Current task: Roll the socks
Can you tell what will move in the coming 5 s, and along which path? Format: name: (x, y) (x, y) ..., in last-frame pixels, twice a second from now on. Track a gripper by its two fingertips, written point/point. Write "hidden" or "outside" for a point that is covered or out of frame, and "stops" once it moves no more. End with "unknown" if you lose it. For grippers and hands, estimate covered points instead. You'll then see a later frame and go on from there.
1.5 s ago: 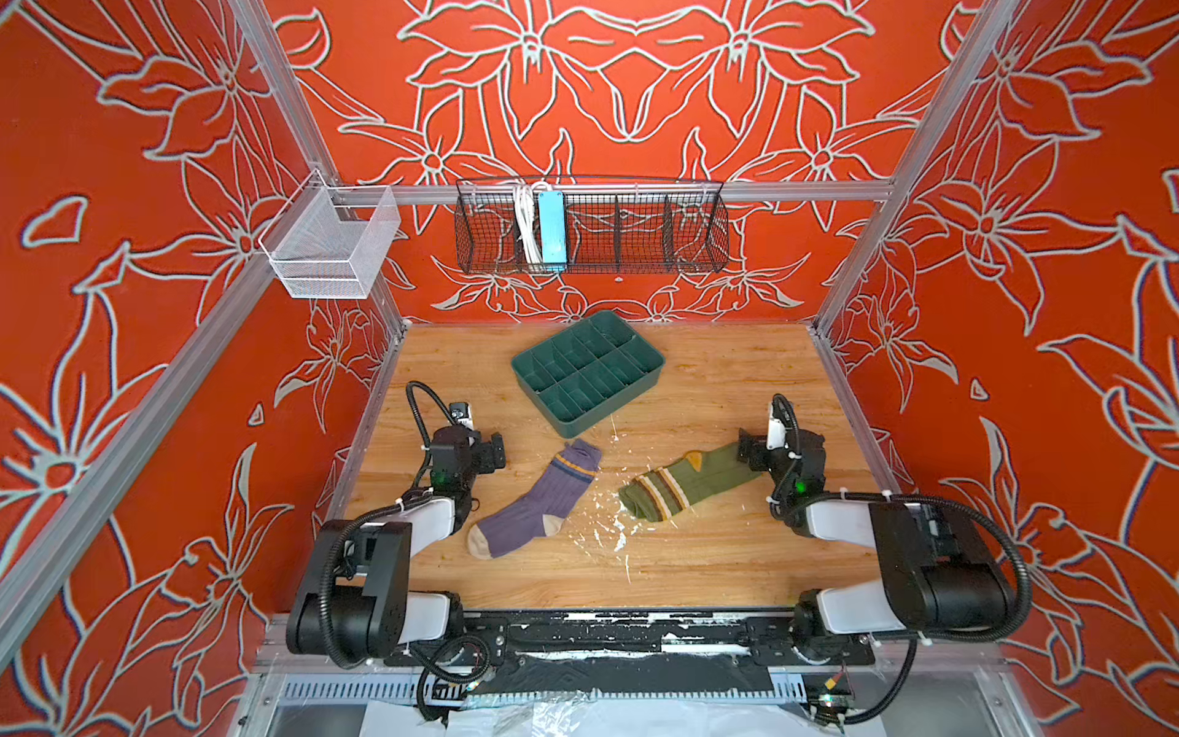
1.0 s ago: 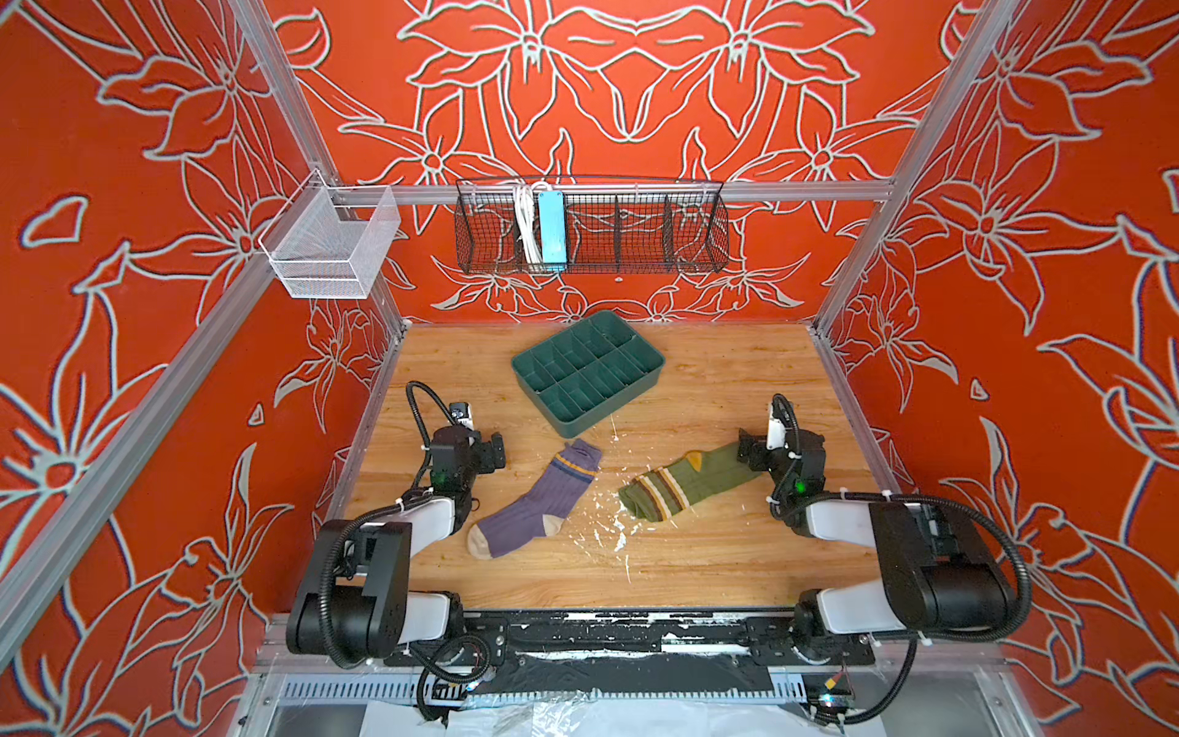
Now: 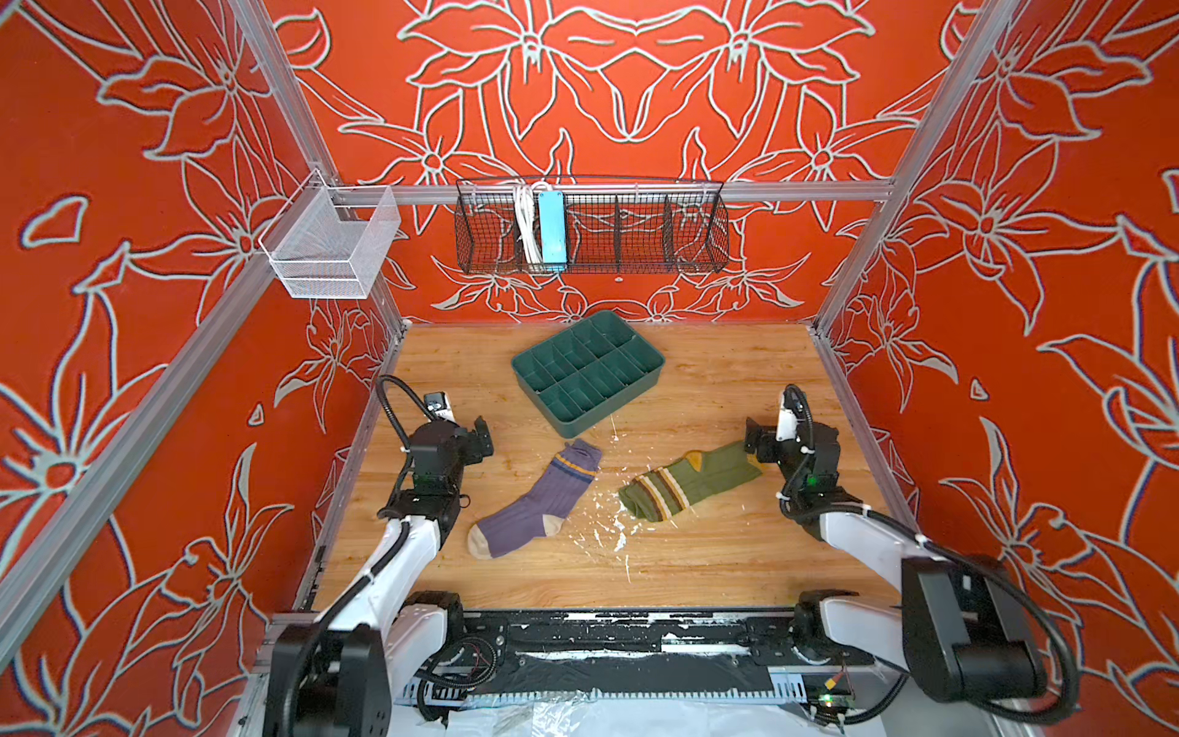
green striped sock: (689, 479) (689, 479) (689, 479) (689, 479) (674, 471) (659, 464) (654, 462) (654, 462) (654, 462) (660, 469) (664, 474)
left gripper: (490, 442)/(479, 451) (532, 453)/(519, 469) (574, 464)/(559, 487) (615, 475)/(599, 505) (623, 496)/(603, 526) (615, 543)/(601, 573) (603, 539)/(592, 565) (583, 544)/(573, 567) (578, 550)/(568, 575) (590, 560)/(575, 589) (608, 545)/(590, 578)
right gripper: (746, 442)/(759, 457) (733, 448)/(750, 464) (720, 454)/(741, 470) (707, 461)/(731, 477) (686, 437)/(709, 454) (684, 424)/(705, 446) (669, 502)/(695, 527) (641, 521)/(653, 547) (637, 518)/(646, 543) (655, 530)/(664, 554) (664, 537)/(674, 556)

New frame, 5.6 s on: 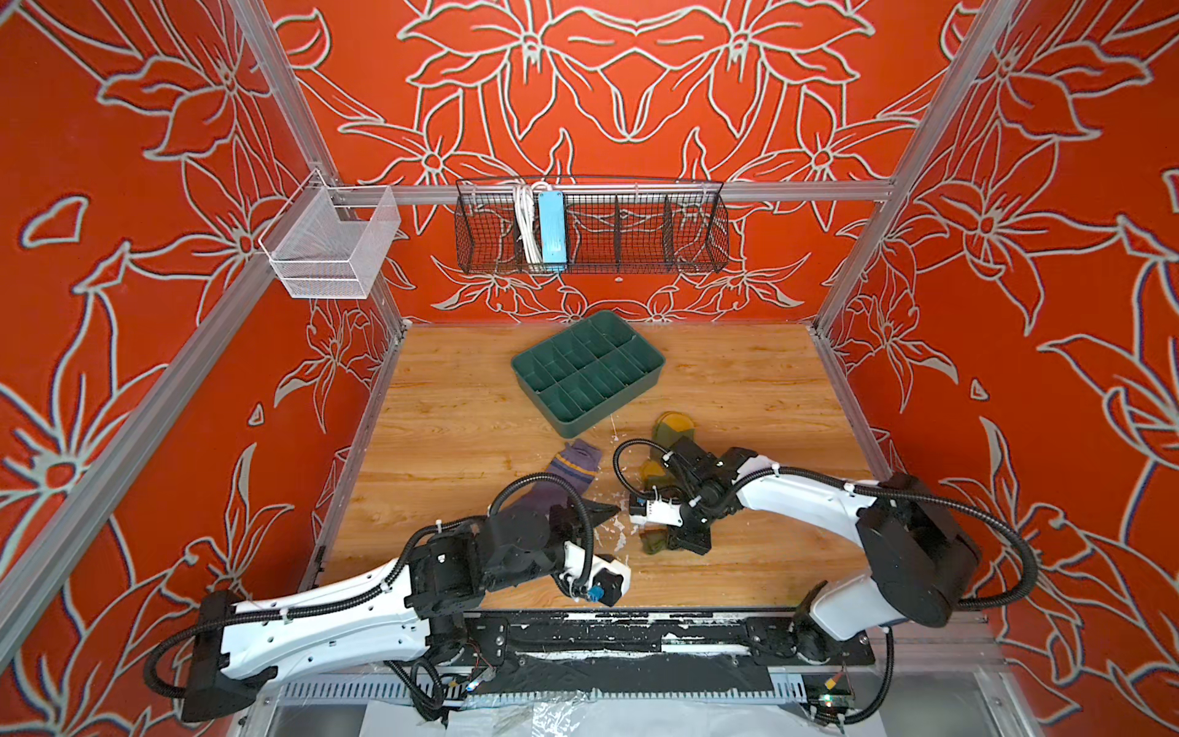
left gripper: (615, 510)/(593, 542) (656, 542)/(628, 558) (660, 545)/(648, 566) (670, 538)/(662, 556) (671, 532)/(663, 549) (673, 528)/(666, 545) (675, 523)/(667, 541) (667, 520)/(660, 533) (667, 509)/(660, 521) stops
right gripper: (665, 538)/(678, 547) (665, 534)/(678, 542) (667, 532)/(680, 540) (667, 532)/(680, 539) (667, 531)/(680, 538) (673, 525)/(687, 534) (704, 488)/(726, 508) (738, 475)/(755, 502) (692, 540)/(715, 563) (663, 526)/(675, 545) (656, 522)/(667, 538)

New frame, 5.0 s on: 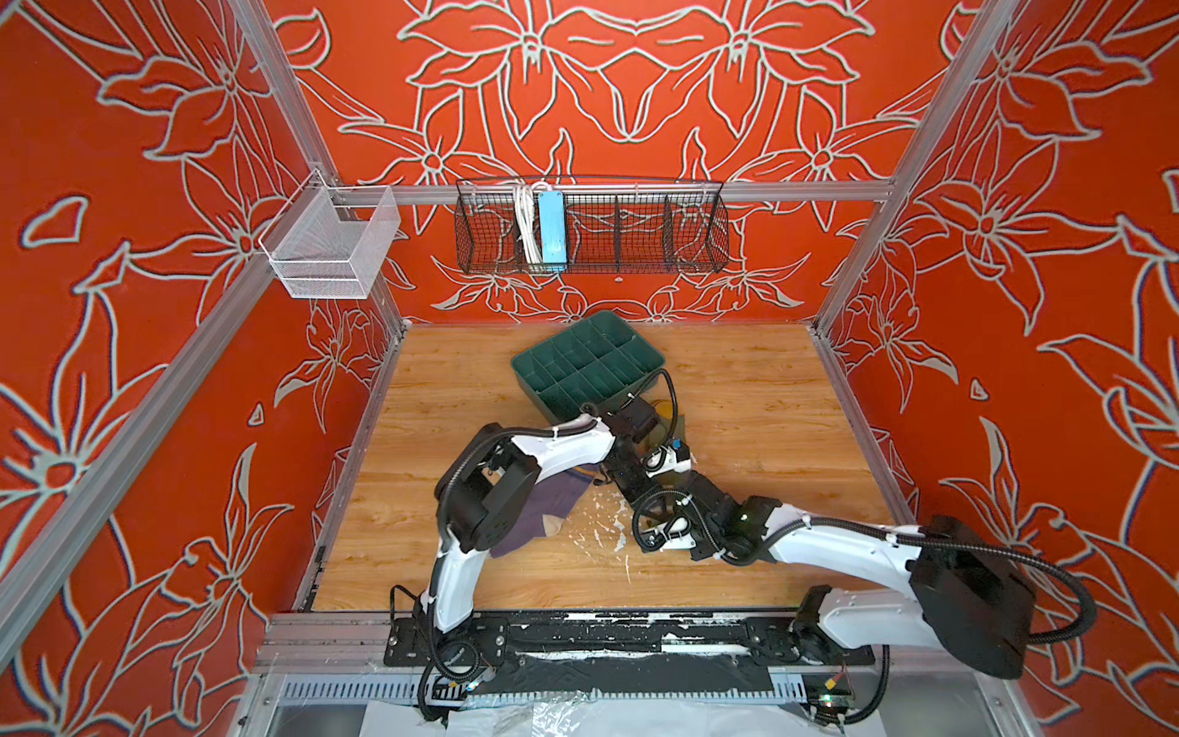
left gripper: (661, 507)/(652, 518) (602, 448)/(593, 464) (612, 489)/(600, 505) (658, 528)/(647, 545) (669, 525)/(662, 542) (673, 523)/(665, 539) (675, 523)/(667, 539) (670, 527)/(661, 541) (669, 525)/(661, 538) (669, 525)/(661, 538) (666, 515)/(658, 526)
right gripper: (656, 521)/(667, 538) (668, 528)/(680, 538) (669, 530)/(682, 536) (669, 528)/(682, 534) (670, 527)/(683, 534) (673, 527)/(686, 534) (688, 518)/(705, 530) (730, 490)/(750, 517) (727, 522)/(746, 552) (681, 545)/(699, 572) (676, 543)/(690, 566)

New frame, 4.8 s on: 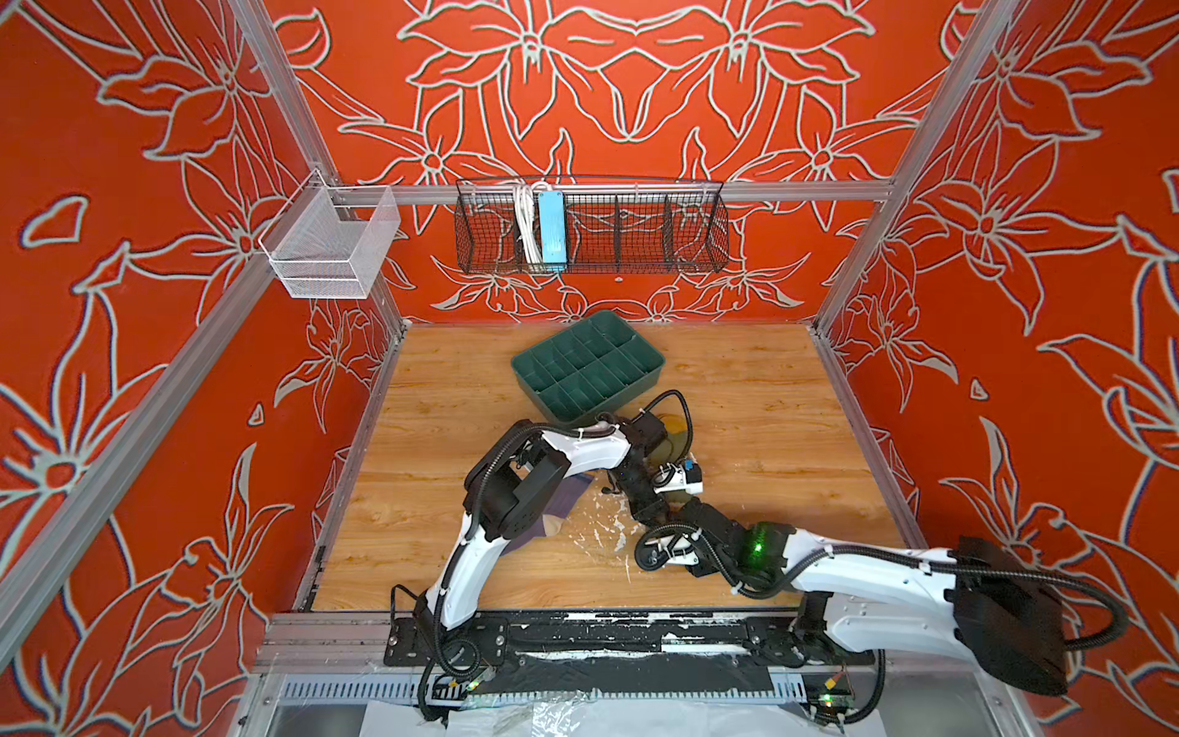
green striped sock: (672, 477) (669, 482) (666, 486) (666, 486) (667, 486) (669, 487) (672, 489) (675, 491) (679, 497) stops
left gripper: (669, 525)/(661, 538) (663, 499)/(652, 509) (628, 456)/(614, 466) (594, 450)/(581, 466) (638, 496)/(628, 512) (673, 533)/(665, 550) (675, 538)/(667, 555) (677, 543)/(668, 559) stops
right gripper: (674, 542)/(689, 566) (679, 544)/(692, 566) (678, 543)/(691, 559) (675, 540)/(688, 548) (677, 537)/(689, 544) (681, 532)/(694, 540) (694, 520)/(709, 533) (707, 507)/(725, 526) (732, 493)/(746, 528) (730, 544)/(750, 577) (690, 557)/(709, 585)

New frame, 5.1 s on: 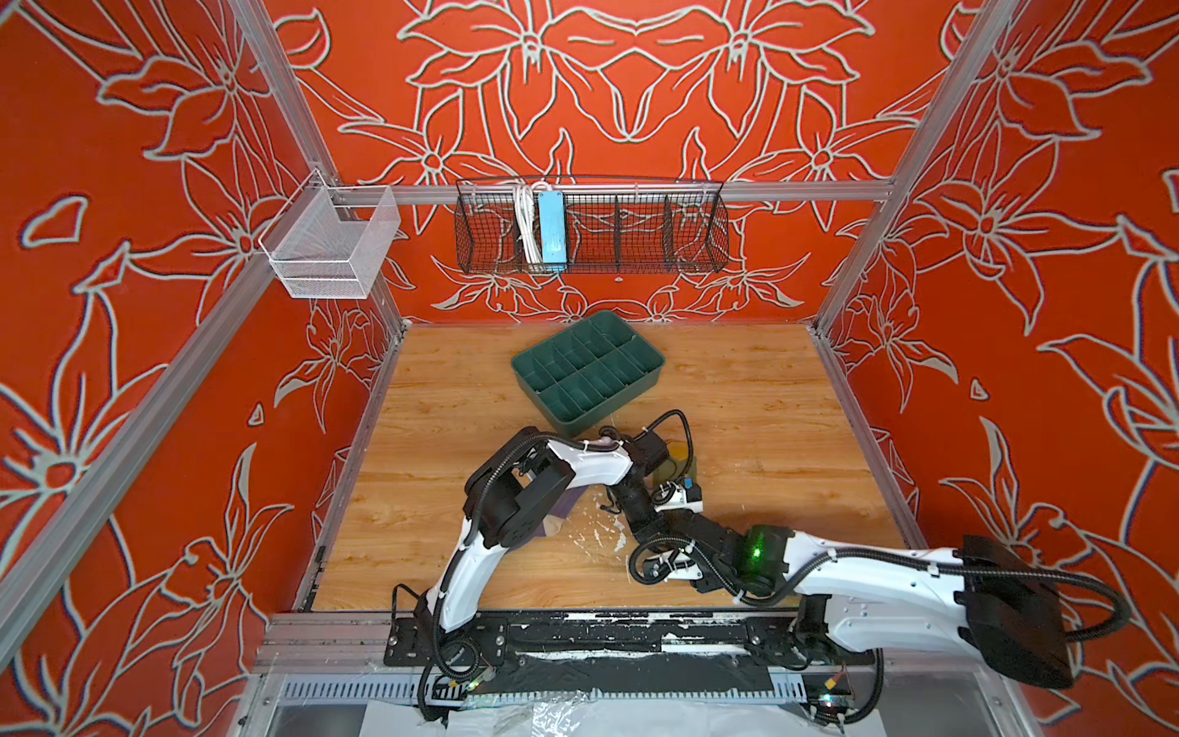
green striped sock: (680, 501) (672, 503) (661, 511) (660, 514) (661, 512) (663, 510) (664, 510) (667, 511) (673, 515) stops
left gripper: (672, 547)/(665, 560) (660, 541)/(650, 554) (634, 504)/(614, 521) (591, 450)/(580, 474) (660, 561)/(649, 578) (672, 555)/(663, 571) (671, 554)/(662, 570) (674, 553)/(664, 570) (672, 563)/(662, 580) (672, 567)/(662, 584) (677, 561)/(669, 575)
right gripper: (680, 560)/(698, 588) (676, 560)/(694, 586) (677, 565)/(692, 583) (670, 560)/(685, 567) (670, 554)/(685, 562) (670, 551)/(685, 558) (670, 550)/(685, 558) (680, 536)/(695, 546) (717, 486)/(732, 505) (755, 448)/(758, 481) (765, 474)/(749, 521)

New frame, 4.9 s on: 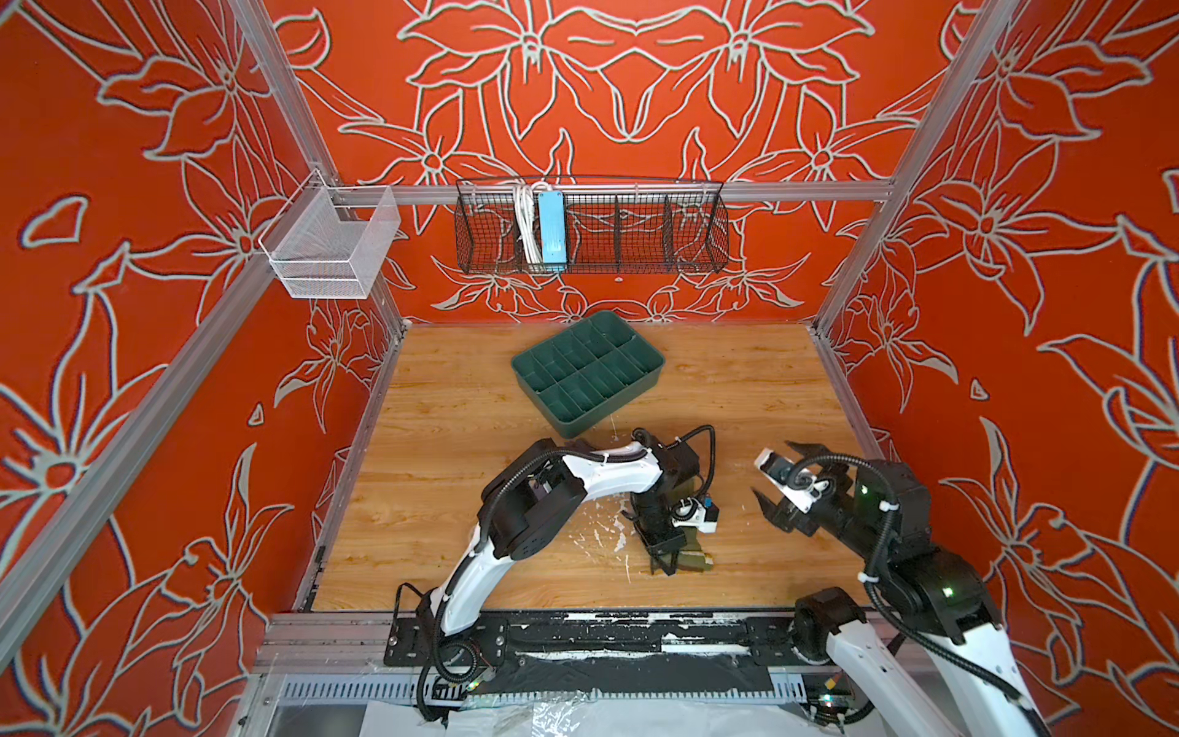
green striped sock: (680, 518) (680, 518) (680, 518) (678, 518) (673, 506) (665, 491) (662, 488) (659, 484) (655, 482) (651, 480) (646, 479)
left gripper: (676, 560)/(669, 575) (678, 562)/(670, 577) (675, 560)/(667, 575) (673, 559)/(665, 573) (671, 539)/(662, 552) (659, 517)/(650, 530) (657, 513)/(648, 526) (653, 508)/(644, 521) (647, 504)/(638, 517) (619, 467)/(610, 482) (576, 408)/(567, 426)
right gripper: (785, 444)/(755, 496) (709, 556)/(731, 591) (689, 561)/(708, 588) (687, 569)/(705, 597) (678, 559)/(694, 588) (663, 535)/(676, 565) (664, 532)/(677, 563) (664, 531)/(680, 563) (658, 523)/(673, 550) (653, 518)/(668, 539) (649, 516)/(664, 527)

